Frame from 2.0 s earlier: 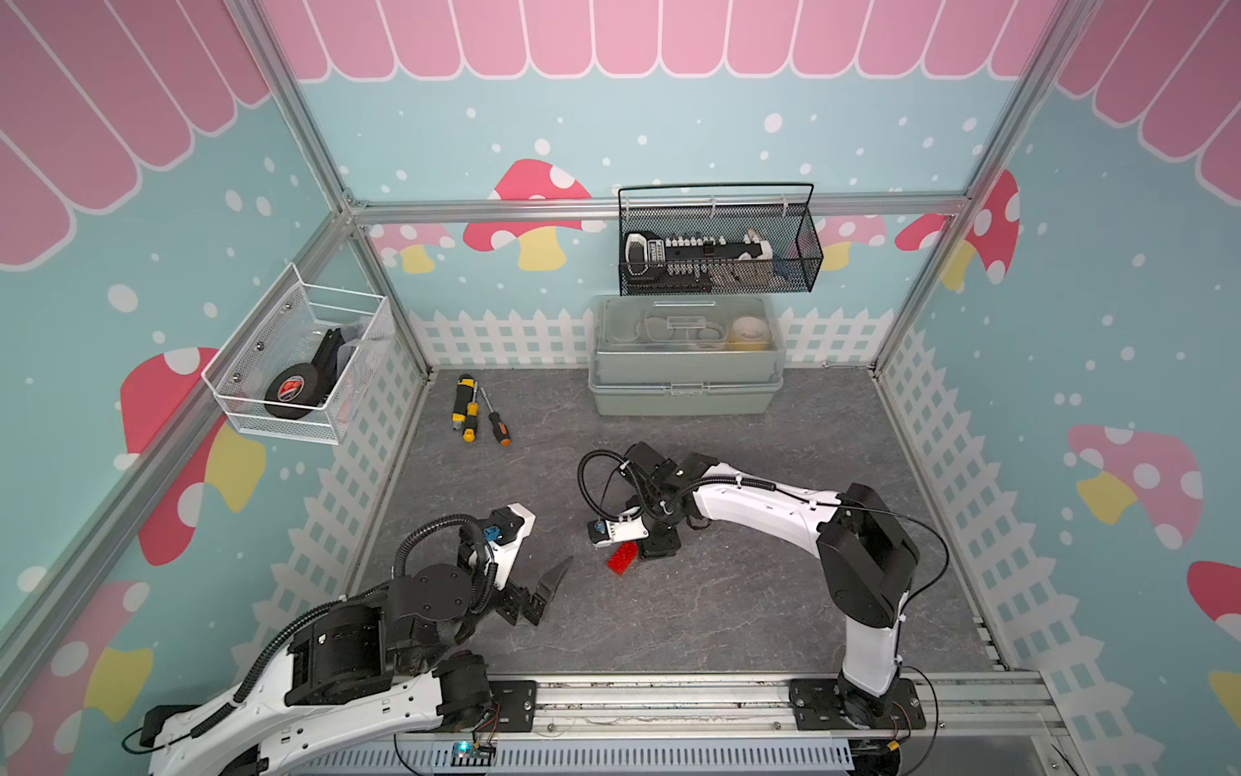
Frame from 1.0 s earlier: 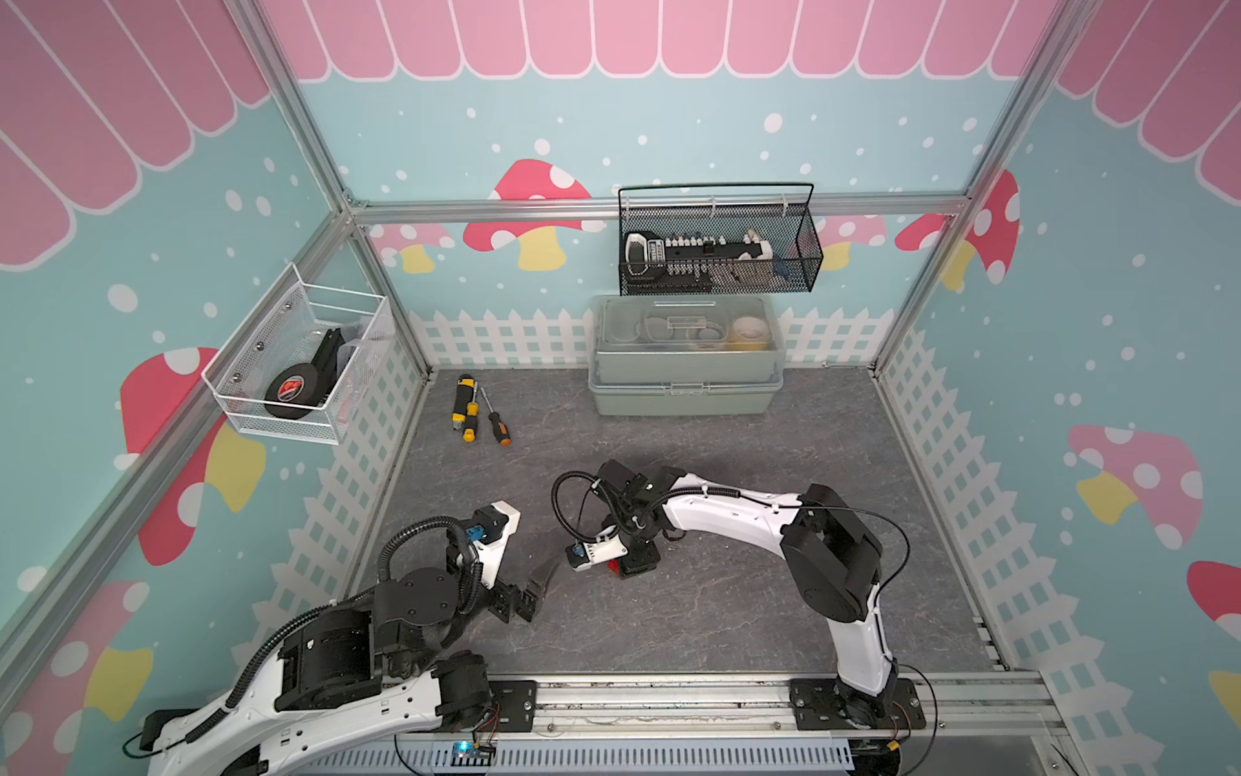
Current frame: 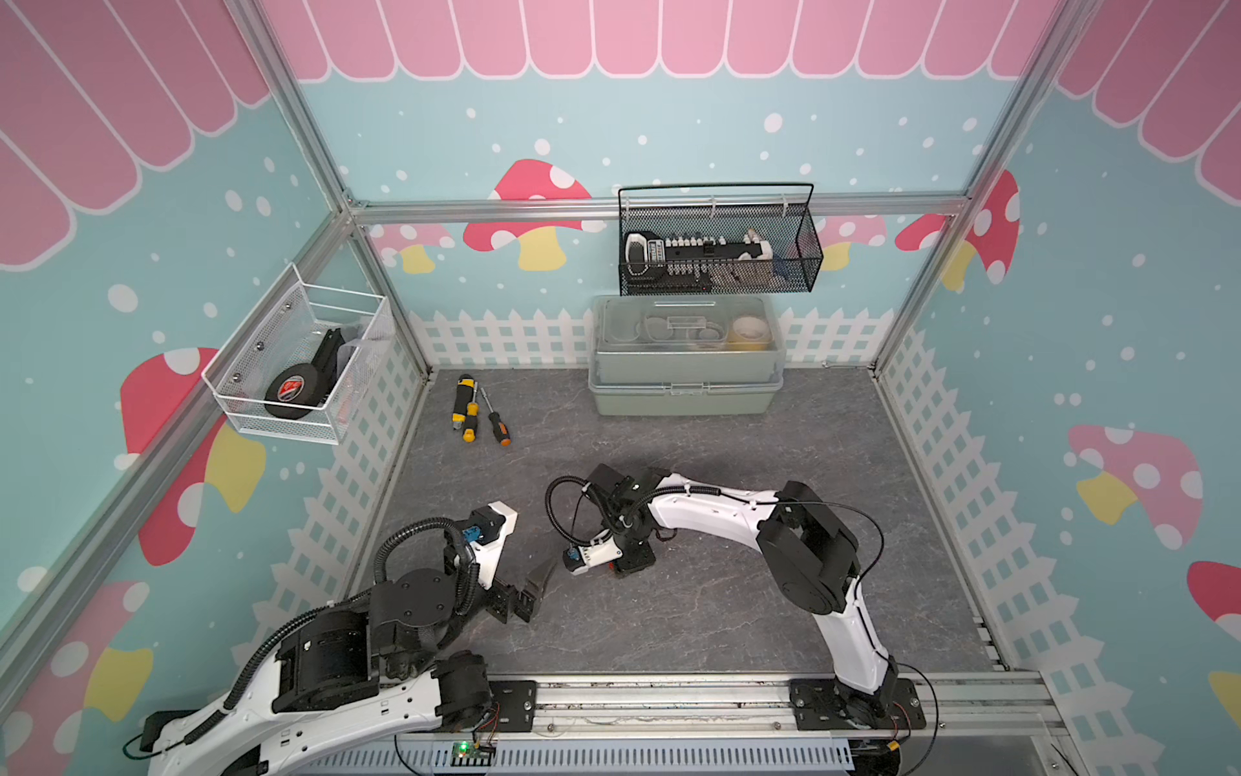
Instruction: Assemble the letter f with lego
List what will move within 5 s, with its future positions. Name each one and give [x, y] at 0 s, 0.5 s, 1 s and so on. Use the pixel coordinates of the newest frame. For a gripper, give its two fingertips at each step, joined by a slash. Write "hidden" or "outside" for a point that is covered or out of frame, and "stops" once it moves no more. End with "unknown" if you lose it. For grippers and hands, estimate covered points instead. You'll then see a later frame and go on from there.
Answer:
long red lego brick: hidden hidden hidden [620, 554] [624, 544] [640, 509] [661, 476] stops
right gripper: [626, 570]/[609, 557] [626, 563]/[611, 553] [626, 561]/[612, 551] [628, 560]/[613, 550] [631, 550]/[616, 540] [647, 516]/[634, 506] [665, 483]/[658, 471] [670, 478]/[669, 467] stops

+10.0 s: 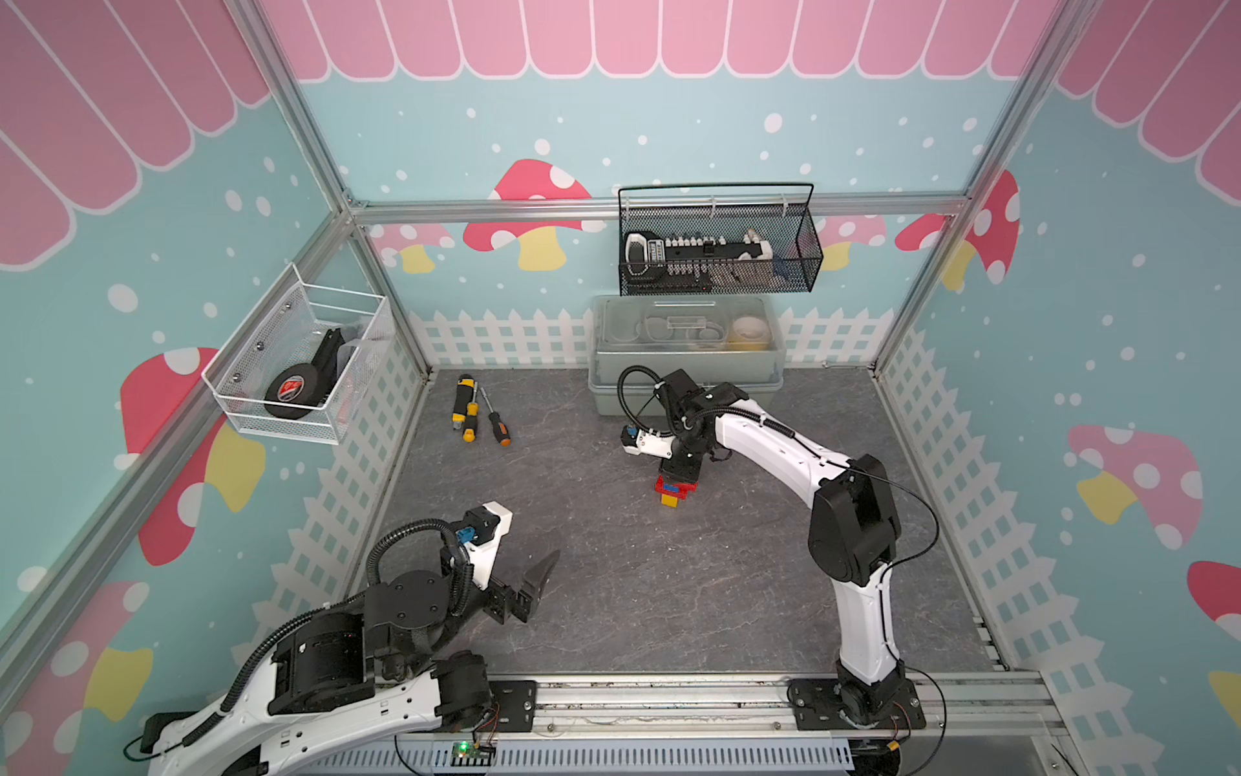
right gripper: [675, 481]/[677, 469] [675, 485]/[677, 471] [675, 483]/[677, 471] [675, 485]/[677, 471] [675, 485]/[677, 471] [677, 488]/[678, 474] [691, 483]/[684, 466] [683, 510]/[695, 495] [690, 496]/[700, 484] stops

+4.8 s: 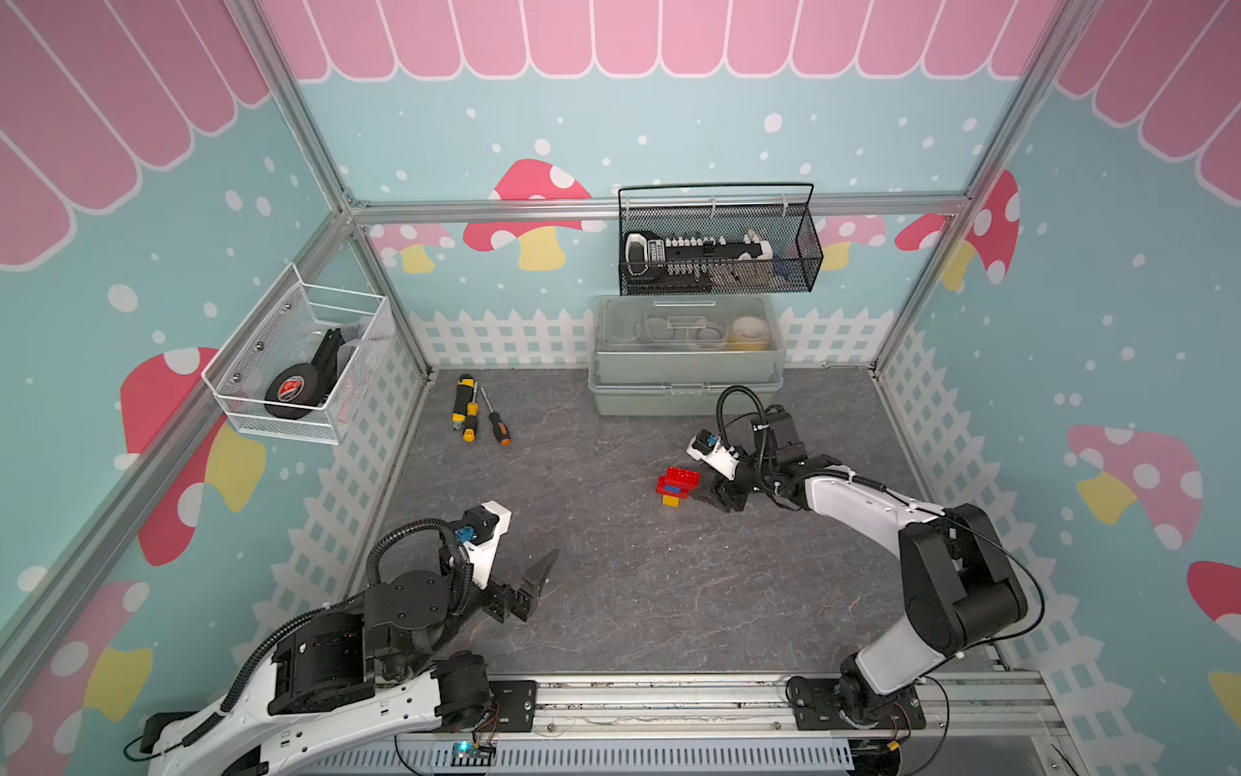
long red lego brick: [683, 475] [683, 475] [683, 475] [681, 475] [681, 474] [679, 476] [675, 481] [671, 490] [667, 496] [665, 503] [664, 508]
yellow, red and blue lego stack: [673, 493] [673, 493] [673, 493] [673, 493] [672, 493] [671, 495] [666, 504] [661, 515] [657, 523] [655, 530] [652, 535]
right gripper: [692, 493]/[700, 481] [691, 490]/[699, 478] [689, 489]/[697, 477] [688, 489]/[696, 477] [688, 488]/[696, 476] [688, 488]/[695, 477] [685, 493]/[690, 480] [683, 501]/[686, 488] [684, 505]/[684, 494] [682, 509]/[681, 501] [681, 513]/[679, 506]

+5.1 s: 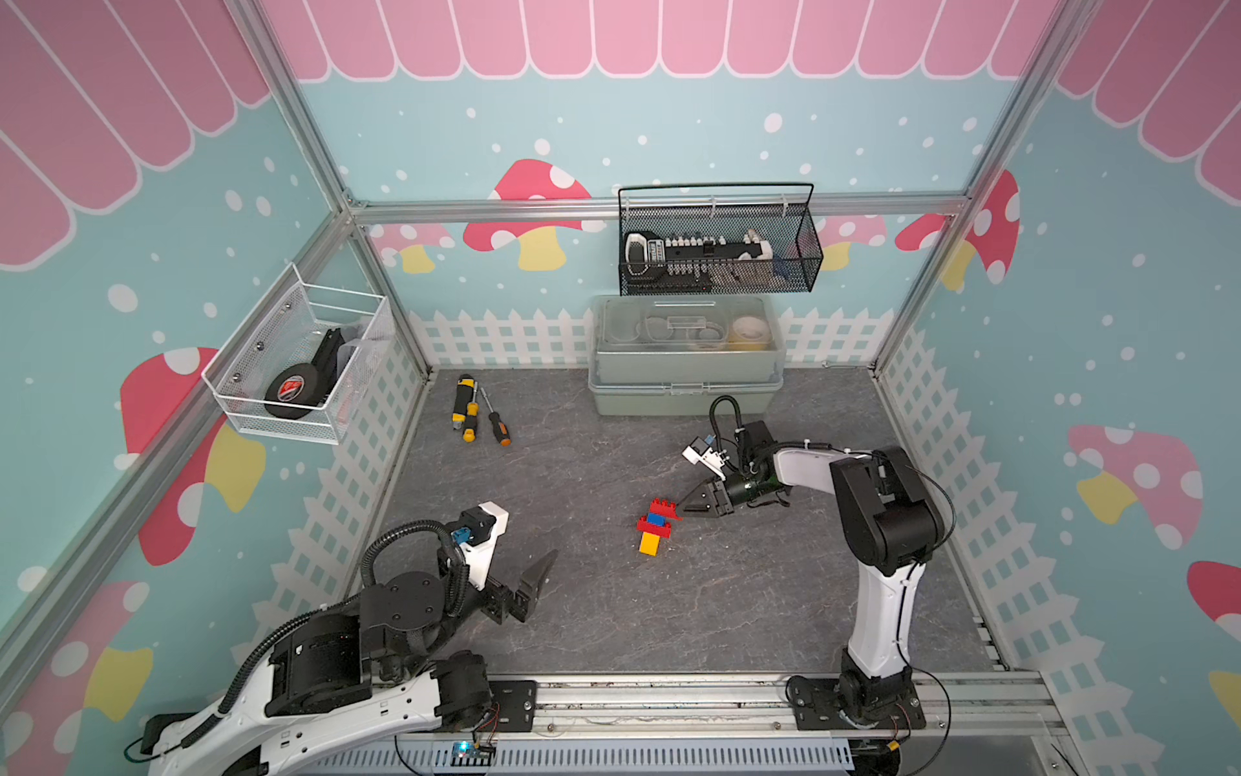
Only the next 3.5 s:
left gripper: [556, 549]/[506, 535] [556, 549]/[506, 535] [556, 549]/[506, 535] [556, 549]/[506, 535] [589, 529]/[537, 517] [526, 476]/[469, 480] [518, 469]/[465, 473] [514, 466]/[463, 469]
right gripper: [681, 514]/[679, 506] [681, 514]/[681, 508] [679, 514]/[681, 508] [682, 514]/[684, 508] [735, 503]/[723, 479] [785, 505]/[781, 472] [794, 510]/[795, 477] [799, 512]/[803, 479]

